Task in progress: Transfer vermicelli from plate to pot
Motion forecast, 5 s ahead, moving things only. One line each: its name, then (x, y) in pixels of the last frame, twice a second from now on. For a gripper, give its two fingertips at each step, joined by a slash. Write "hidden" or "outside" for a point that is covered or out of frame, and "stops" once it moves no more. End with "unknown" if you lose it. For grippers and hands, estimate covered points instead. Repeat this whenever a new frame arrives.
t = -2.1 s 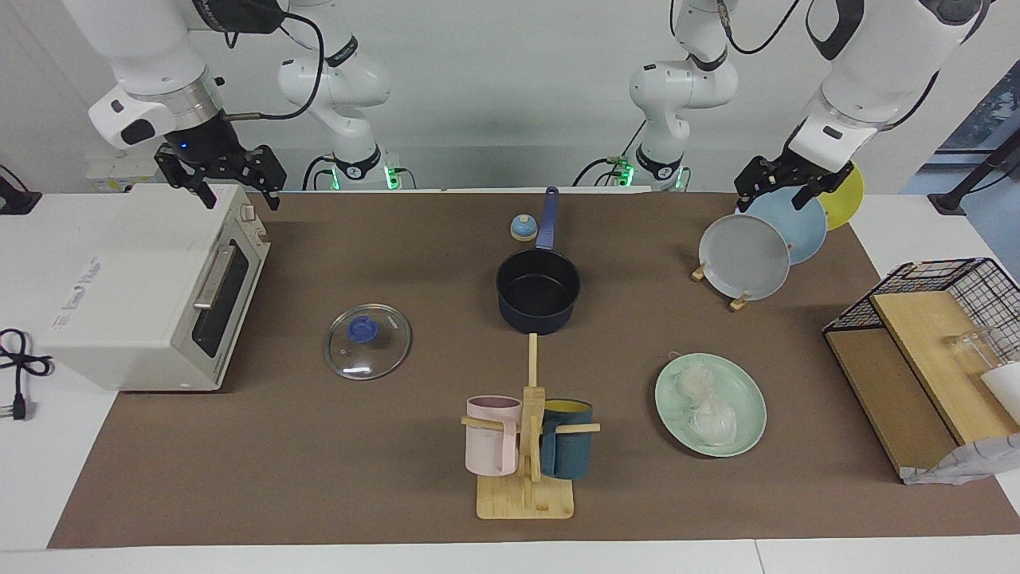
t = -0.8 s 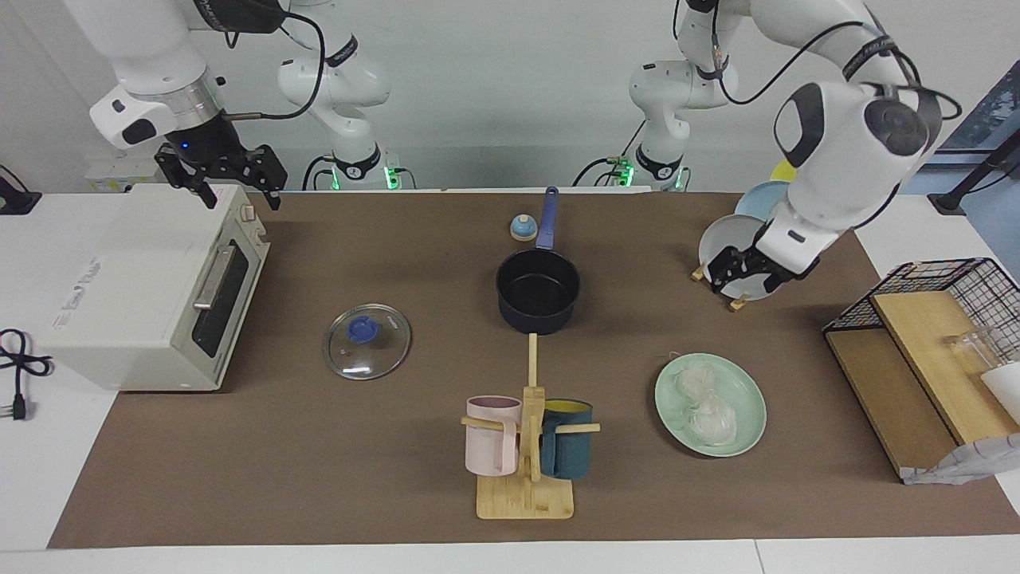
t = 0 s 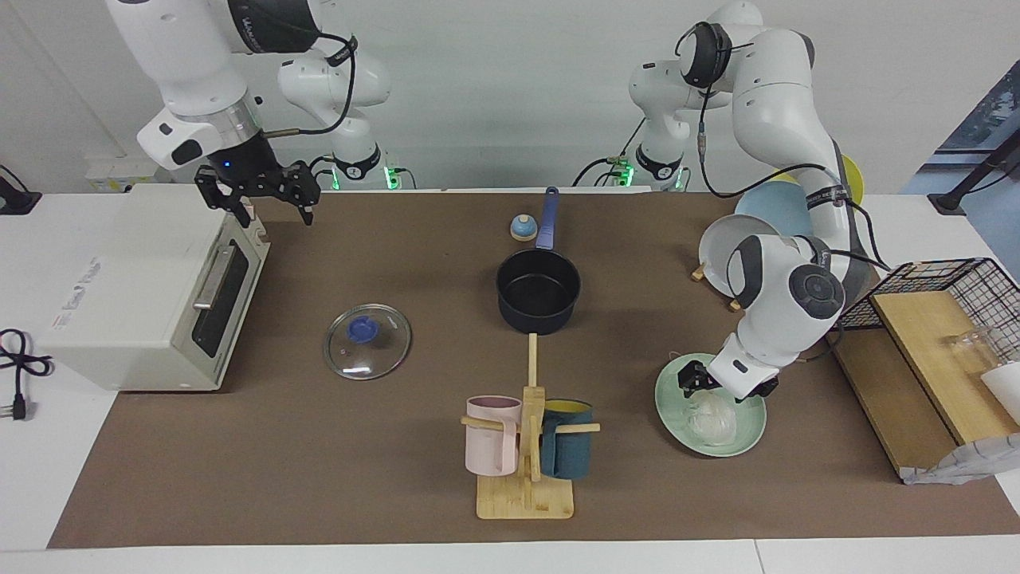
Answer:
white vermicelli bundle: (706, 405) (706, 407) (707, 377) (659, 302) (565, 259) (539, 277) (540, 289) stops
glass lid with blue knob: (368, 341) (368, 341) (368, 341) (368, 341) (368, 341) (368, 341) (368, 341) (379, 326) (442, 295) (516, 278) (535, 282)
robot's left gripper: (691, 395)/(738, 399) (688, 398)/(725, 402) (704, 387)/(718, 389) (670, 281)/(683, 280) (536, 241)/(548, 240) (535, 278)/(546, 277) (532, 293)/(546, 292) (593, 280)/(639, 279) (707, 261)/(757, 260) (725, 230)/(777, 228) (729, 219)/(781, 215)
robot's right gripper: (249, 224)/(307, 222) (298, 292)/(350, 287) (329, 325)/(376, 320) (342, 339)/(387, 332) (341, 339)/(386, 331) (343, 339)/(384, 332) (349, 339)/(379, 334) (345, 330)/(377, 324) (433, 284)/(467, 282) (512, 266)/(544, 266) (520, 276)/(550, 277)

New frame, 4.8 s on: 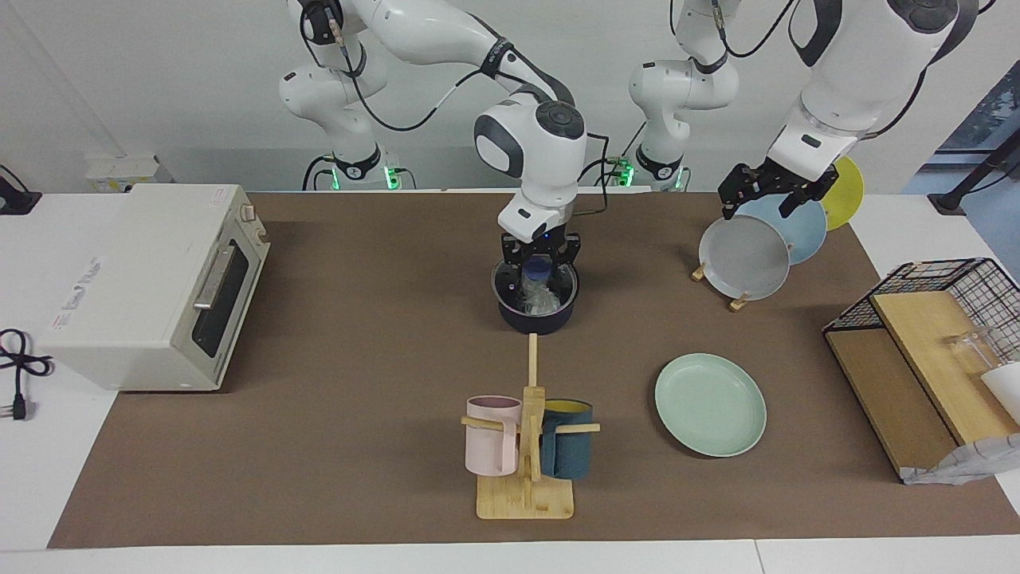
robot's right gripper: (520, 276)/(551, 276) (522, 276)/(552, 276) (525, 276)/(556, 277) (522, 275)/(552, 276) (506, 279)/(550, 282) (400, 264)/(452, 269) (273, 223)/(330, 225) (226, 224)/(282, 225) (211, 216)/(268, 217) (216, 211)/(273, 212) (214, 208)/(271, 209)

